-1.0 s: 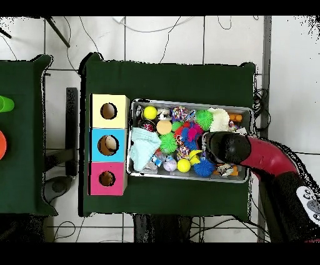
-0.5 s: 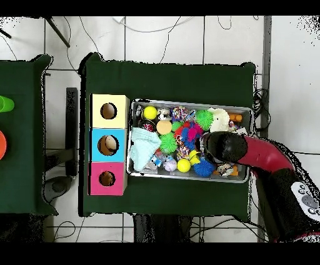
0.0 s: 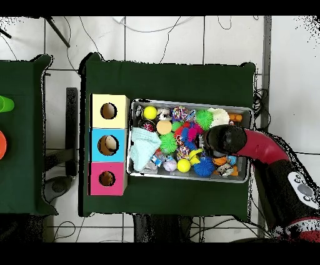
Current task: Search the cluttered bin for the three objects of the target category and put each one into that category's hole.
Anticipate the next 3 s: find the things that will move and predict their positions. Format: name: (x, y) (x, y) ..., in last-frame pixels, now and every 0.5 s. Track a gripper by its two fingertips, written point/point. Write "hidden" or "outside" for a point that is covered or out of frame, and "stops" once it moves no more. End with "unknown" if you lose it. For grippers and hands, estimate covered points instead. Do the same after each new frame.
gripper: (198, 142)/(207, 141) (203, 139)/(212, 139) (209, 136)/(218, 135) (214, 134)/(224, 133) (217, 131)/(226, 131) (211, 129)/(220, 128) (208, 126)/(217, 125)

